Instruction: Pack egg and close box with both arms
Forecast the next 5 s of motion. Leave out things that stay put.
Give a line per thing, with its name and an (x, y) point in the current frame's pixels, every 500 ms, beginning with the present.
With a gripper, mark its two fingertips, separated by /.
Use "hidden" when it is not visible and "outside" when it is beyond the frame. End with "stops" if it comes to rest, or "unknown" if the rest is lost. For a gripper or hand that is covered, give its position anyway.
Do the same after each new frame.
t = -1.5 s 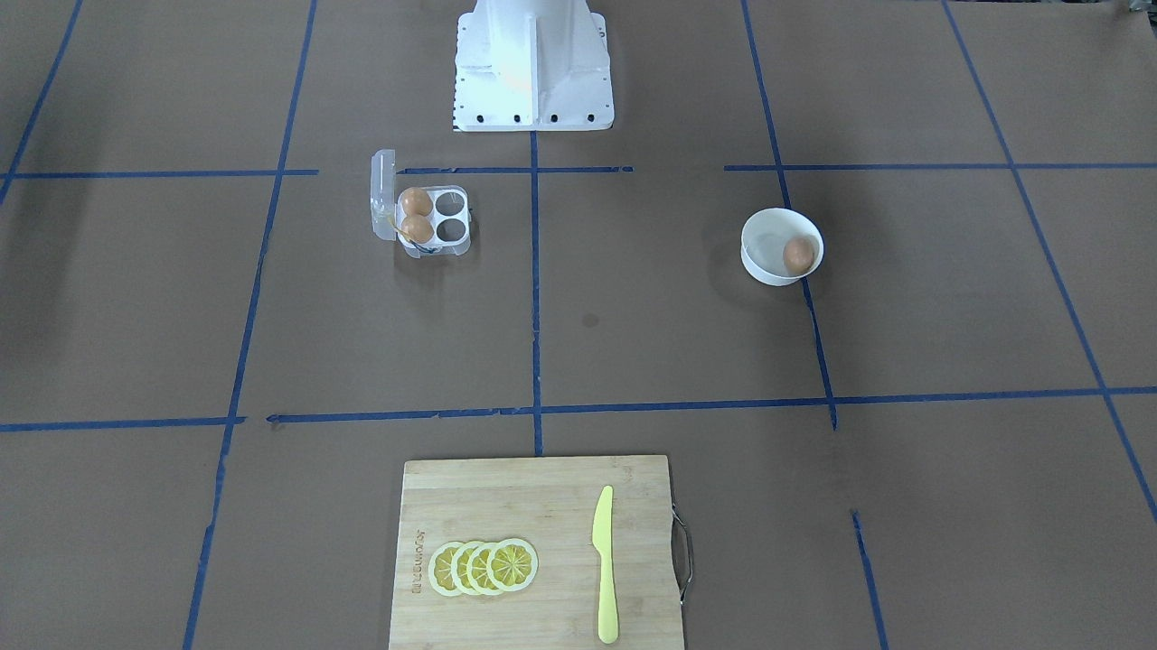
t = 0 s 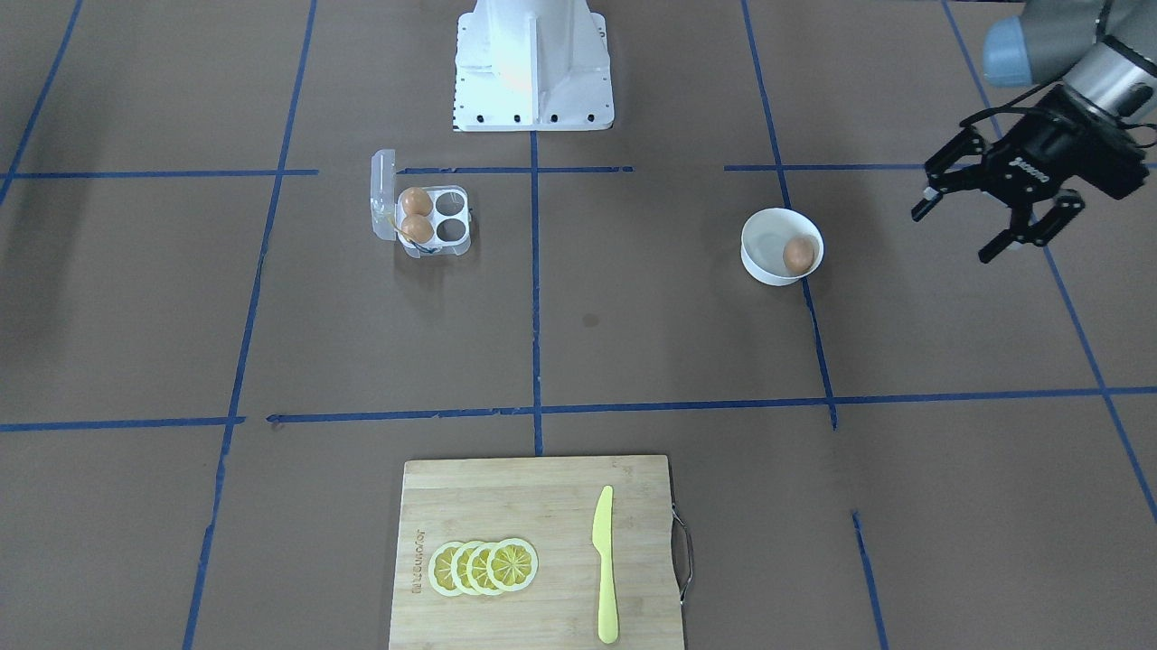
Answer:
brown egg: (797, 255) (797, 255) (797, 255) (797, 255) (797, 255) (796, 255) (785, 255) (775, 256) (770, 257) (769, 255) (755, 245)
robot's left gripper: (985, 257)/(922, 218) (845, 238)/(797, 221) (809, 238)/(765, 232) (806, 240)/(762, 236) (809, 244)/(766, 241) (810, 248)/(766, 246) (799, 258)/(754, 255) (790, 260)/(749, 257) (792, 264)/(752, 262) (783, 265)/(756, 263) (796, 258)/(766, 251)

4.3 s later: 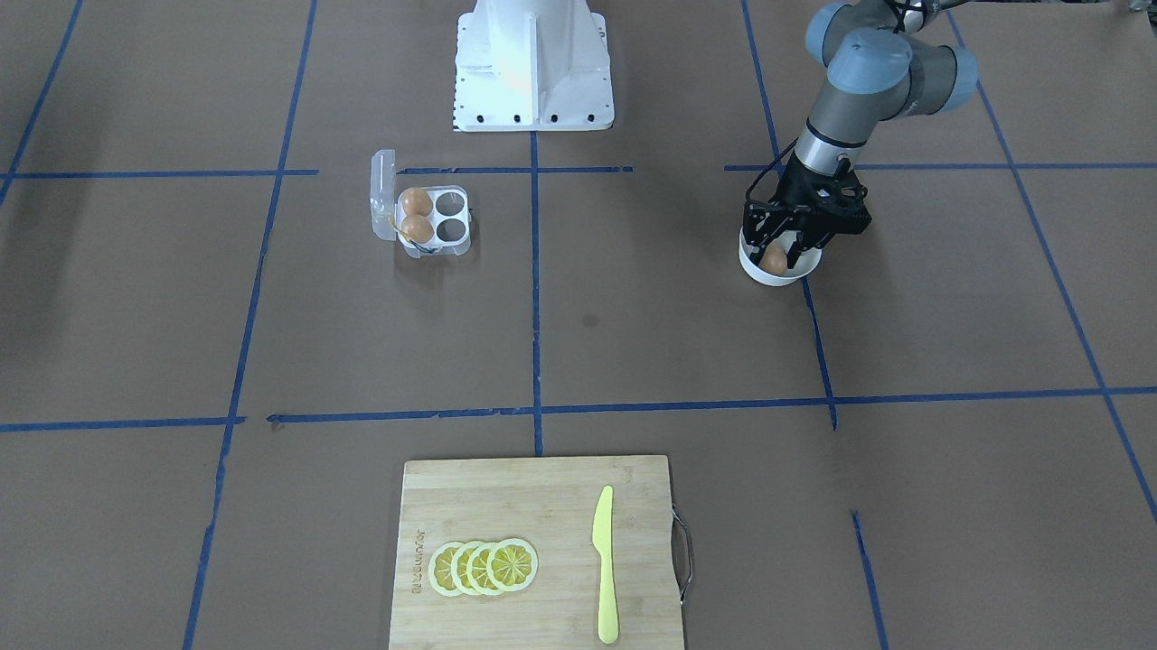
brown egg: (774, 258) (760, 248) (746, 238) (705, 226) (595, 207) (485, 189) (437, 183) (439, 188) (447, 197) stops
robot's left gripper: (787, 265)/(755, 263) (788, 260)/(760, 256) (774, 248)/(743, 234) (693, 239)/(667, 213) (548, 210)/(529, 181) (459, 189)/(448, 163) (440, 199)/(431, 174) (441, 200)/(432, 176) (442, 200)/(429, 165) (452, 210)/(432, 160) (490, 229)/(463, 177)

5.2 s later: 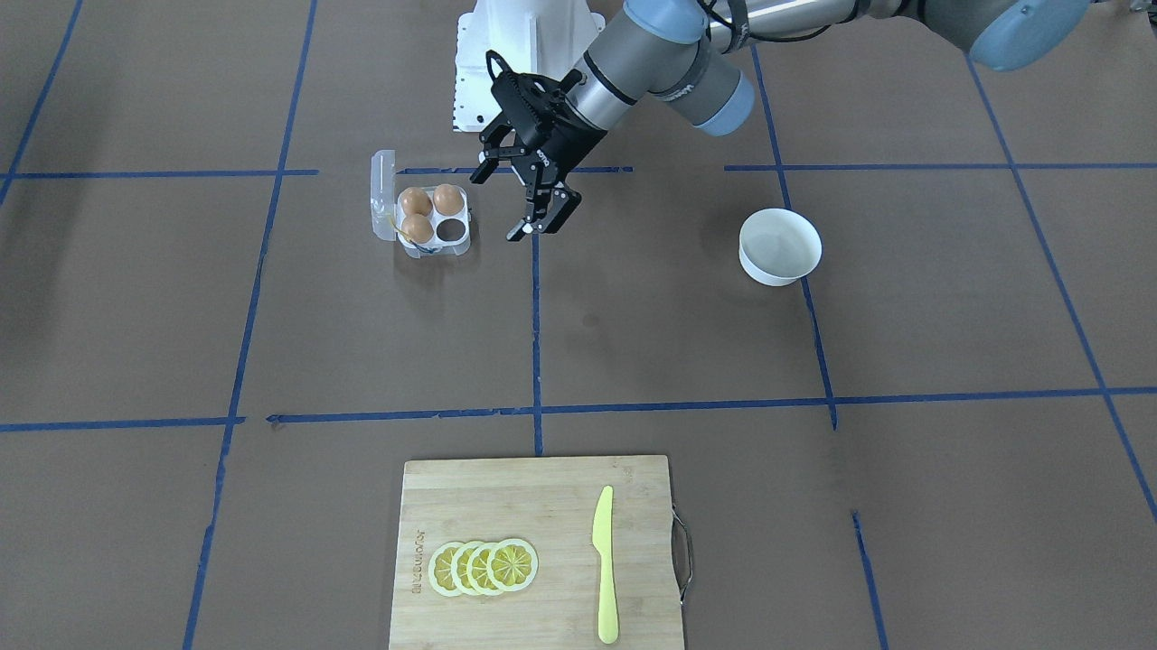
robot's left gripper: (517, 239)/(483, 187) (736, 304)/(667, 260) (1051, 343)/(951, 318) outside outside outside outside outside outside stops
robot's right gripper: outside outside outside outside outside outside outside (152, 246)/(147, 247) (341, 236)/(341, 236) (432, 212)/(432, 212) (393, 235)/(393, 235)

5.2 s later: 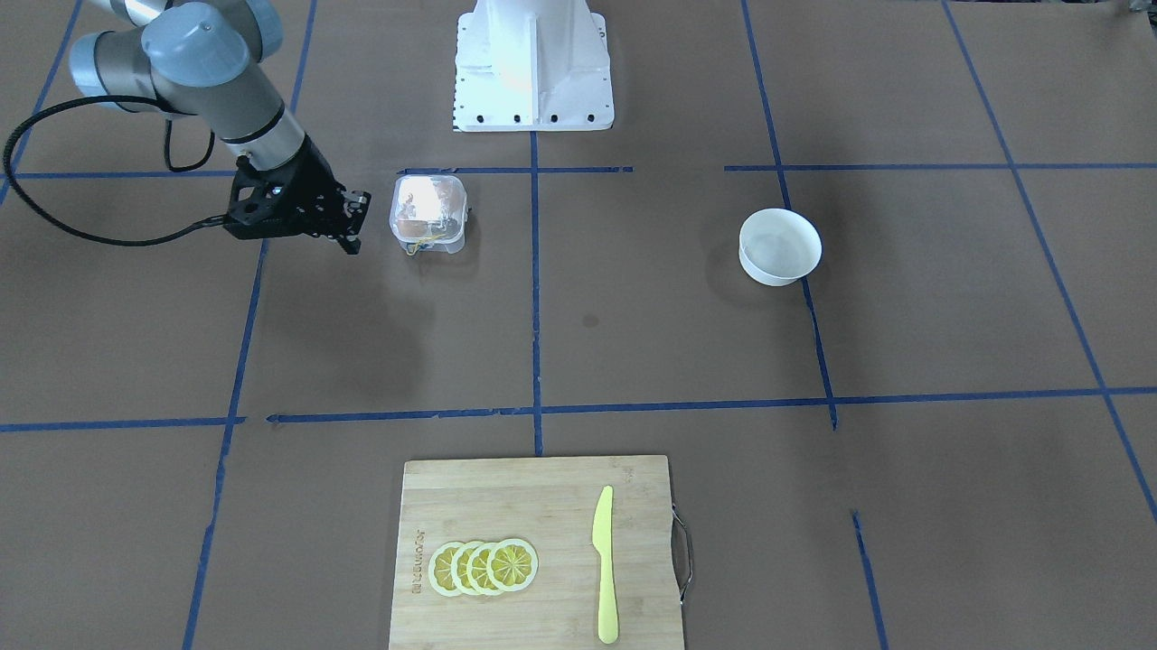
robot's right gripper: (359, 249)/(359, 249) (168, 280)/(168, 280) outside outside outside outside stops

